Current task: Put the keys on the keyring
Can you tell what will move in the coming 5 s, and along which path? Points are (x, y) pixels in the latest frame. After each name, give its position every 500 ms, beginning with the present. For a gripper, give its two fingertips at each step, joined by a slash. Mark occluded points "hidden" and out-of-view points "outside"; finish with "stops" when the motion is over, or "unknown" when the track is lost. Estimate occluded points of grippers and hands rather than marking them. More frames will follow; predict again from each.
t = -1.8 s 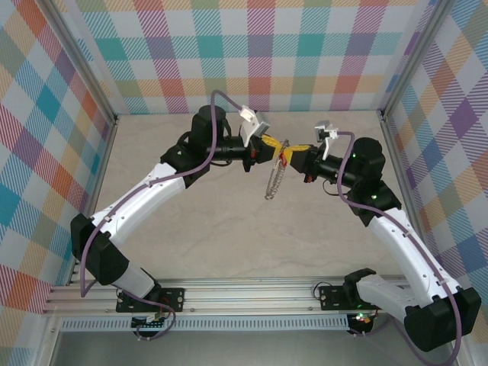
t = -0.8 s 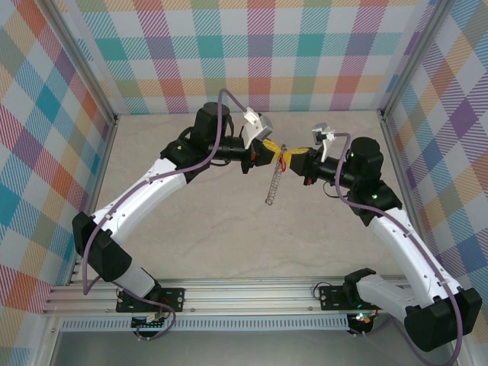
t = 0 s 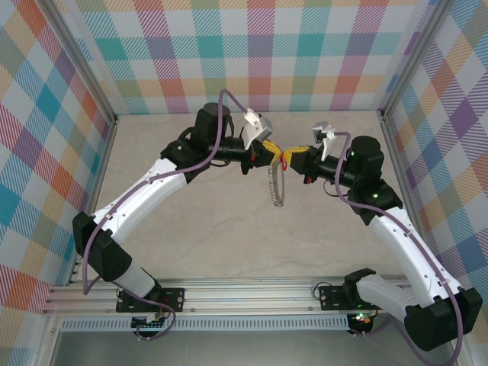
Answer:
large metal keyring holder with small rings: (277, 176) (278, 171) (279, 170) (280, 169) (280, 168) (281, 165) (280, 163) (280, 156) stops
key with red tag: (284, 162) (282, 159) (284, 159) (285, 158) (287, 157) (287, 155) (289, 154) (288, 141) (287, 138) (287, 140) (287, 143)
robot's left gripper: (281, 155)/(281, 155) (281, 152)/(281, 152) (280, 149)/(280, 150) (281, 148)/(281, 148) (282, 142)/(282, 142) (282, 141)/(282, 141) (280, 135)/(280, 136) (281, 129)/(281, 129) stops
robot's right gripper: (286, 152)/(286, 152) (289, 151)/(289, 151) (288, 152)/(288, 152) (288, 151)/(288, 151) (294, 148)/(300, 146) (298, 145)/(305, 143) (301, 132)/(307, 130) (296, 132)/(299, 131) (294, 130)/(295, 130) (292, 131)/(293, 130) (291, 132)/(291, 132)

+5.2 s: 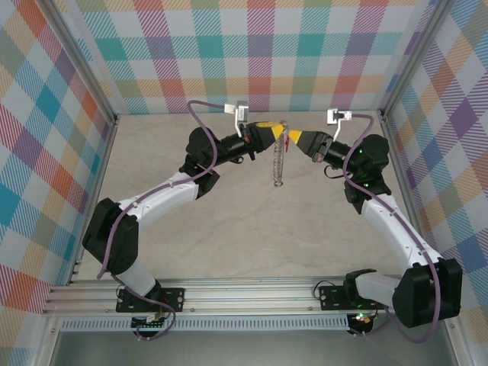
large metal keyring holder with small rings: (281, 153) (280, 154) (280, 152) (278, 150) (278, 149) (277, 149) (277, 149) (276, 150) (275, 151) (275, 158) (274, 165)
key with red tag: (287, 143) (287, 143) (287, 144) (285, 142) (284, 141) (283, 141) (283, 141) (282, 143) (281, 144) (281, 151) (283, 157)
robot's left gripper: (281, 126)/(281, 126) (281, 127)/(282, 127) (281, 125)/(281, 125) (279, 123)/(279, 123) (278, 123)/(278, 123) (278, 124)/(278, 124) (277, 123)/(277, 123) (277, 122)/(277, 122) (275, 123)/(275, 124) (245, 118)/(251, 119) (246, 120)/(254, 121)
robot's right gripper: (290, 133)/(290, 133) (288, 139)/(288, 139) (299, 134)/(302, 134) (295, 124)/(296, 124) (285, 127)/(286, 128) (290, 126)/(292, 126) (284, 125)/(286, 126) (280, 126)/(281, 126) (280, 127)/(280, 127) (282, 136)/(282, 136) (283, 143)/(283, 143)

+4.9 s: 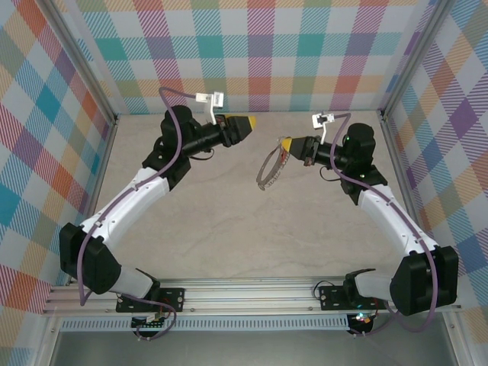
large metal keyring holder with small rings: (273, 163) (277, 170) (274, 175) (274, 176) (274, 176) (275, 173) (275, 173) (277, 174) (279, 174) (288, 169) (292, 161)
key with red tag: (283, 156) (282, 164) (281, 169) (280, 168) (279, 167) (281, 166) (281, 165) (284, 163) (288, 161) (291, 158) (298, 152)
robot's left gripper: (246, 118)/(254, 119) (250, 131)/(257, 133) (261, 144)/(265, 146) (269, 137)/(271, 141) (273, 143)/(274, 146) (274, 146)/(276, 149) (279, 150)/(280, 152) (279, 153)/(279, 155) (281, 152)/(281, 153) (287, 146)/(287, 146) (293, 138)/(293, 138)
robot's right gripper: (283, 142)/(284, 142) (282, 150)/(282, 150) (280, 155)/(280, 155) (280, 154)/(280, 154) (280, 154)/(280, 154) (281, 153)/(281, 153) (281, 153)/(281, 153) (281, 153)/(281, 153) (284, 153)/(285, 152) (308, 147)/(315, 145) (308, 146)/(313, 145)

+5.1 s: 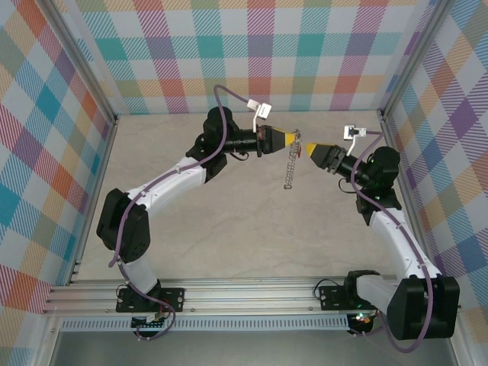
key with red tag: (299, 150) (298, 152) (294, 154) (289, 156) (291, 155) (292, 152) (292, 150) stops
robot's left gripper: (294, 138)/(294, 138) (296, 139)/(296, 139) (296, 137)/(296, 137) (295, 138)/(295, 138) (292, 137)/(292, 137) (288, 137)/(288, 137) (287, 132)/(287, 132) stops
robot's right gripper: (307, 146)/(311, 145) (301, 148)/(303, 146) (297, 151)/(297, 151) (289, 156)/(289, 156) (288, 160)/(297, 157) (300, 150)/(311, 149) (303, 131)/(305, 132) (297, 127)/(299, 128) (293, 129)/(294, 129) stops

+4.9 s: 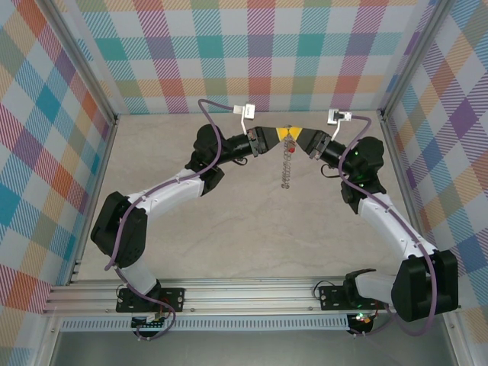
large metal keyring holder with small rings: (287, 156) (276, 159) (279, 164) (278, 165) (278, 165) (278, 165) (278, 165) (278, 165) (279, 165) (281, 164) (284, 162)
robot's left gripper: (287, 131)/(287, 131) (265, 125)/(270, 127) (269, 124)/(271, 126) (276, 134)/(277, 135) (281, 133)/(282, 134) (281, 133)/(282, 134) (279, 133)/(281, 135) (280, 135)/(282, 136) (282, 137)/(283, 138) (284, 139)/(284, 139) (287, 142)/(287, 142)
robot's right gripper: (291, 129)/(291, 129) (289, 132)/(289, 132) (286, 137)/(286, 137) (285, 134)/(285, 134) (285, 135)/(285, 135) (285, 135)/(285, 135) (285, 136)/(285, 136) (285, 136)/(285, 136) (285, 136)/(285, 136) (286, 136)/(286, 136) (302, 133)/(303, 134)

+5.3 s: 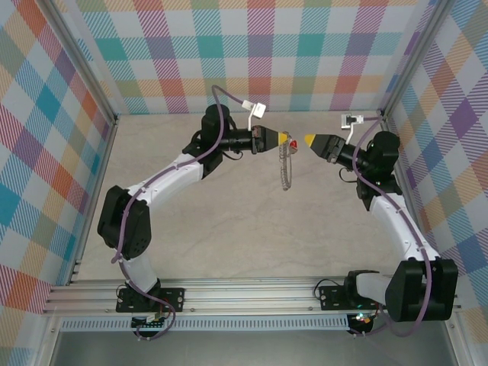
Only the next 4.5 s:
key with red tag: (293, 146) (293, 145) (289, 151) (283, 154) (284, 152) (289, 143) (291, 139) (291, 141) (290, 144) (289, 146)
robot's left gripper: (286, 138)/(286, 138) (287, 135)/(287, 135) (288, 135)/(288, 135) (288, 134)/(288, 134) (287, 134)/(287, 134) (284, 130)/(284, 130) (286, 127)/(286, 127) stops
robot's right gripper: (306, 137)/(309, 138) (303, 134)/(304, 134) (295, 141)/(295, 140) (292, 143)/(292, 143) (286, 145)/(286, 145) (306, 137)/(310, 139) (309, 123)/(311, 125) (295, 124)/(296, 125) (294, 129)/(294, 129) (290, 132)/(290, 132)

